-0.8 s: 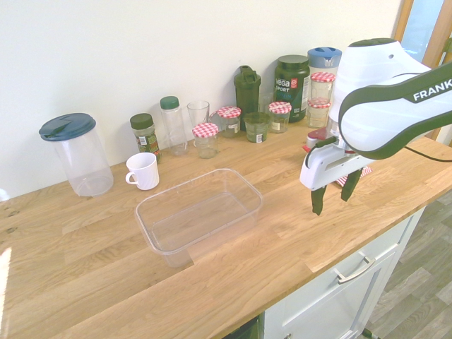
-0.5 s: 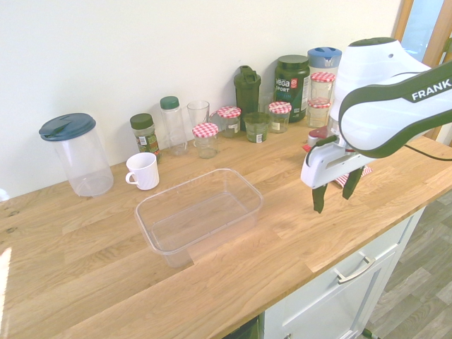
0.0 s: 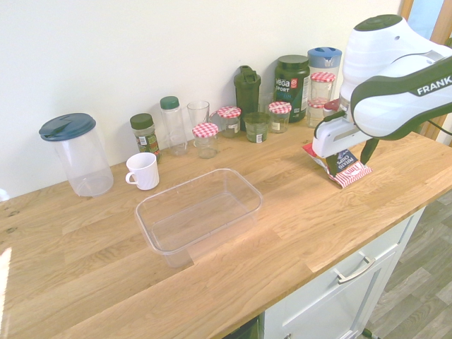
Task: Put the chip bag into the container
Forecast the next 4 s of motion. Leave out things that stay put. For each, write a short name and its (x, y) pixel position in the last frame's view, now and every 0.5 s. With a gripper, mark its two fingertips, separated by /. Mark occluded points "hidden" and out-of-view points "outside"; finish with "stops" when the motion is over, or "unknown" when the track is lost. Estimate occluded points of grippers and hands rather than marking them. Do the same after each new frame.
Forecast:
red striped potato chip bag: (337, 162) (337, 162) (337, 161) (336, 158) (332, 153) (329, 148) hidden hidden hidden
Franka robot gripper: (334, 177)/(363, 164) (327, 175)/(356, 160) (328, 173)/(349, 160) (327, 169)/(343, 158) (326, 162)/(338, 154) (324, 155)/(333, 150) (298, 165)/(305, 160) (259, 182)/(265, 177) (230, 196)/(235, 190)

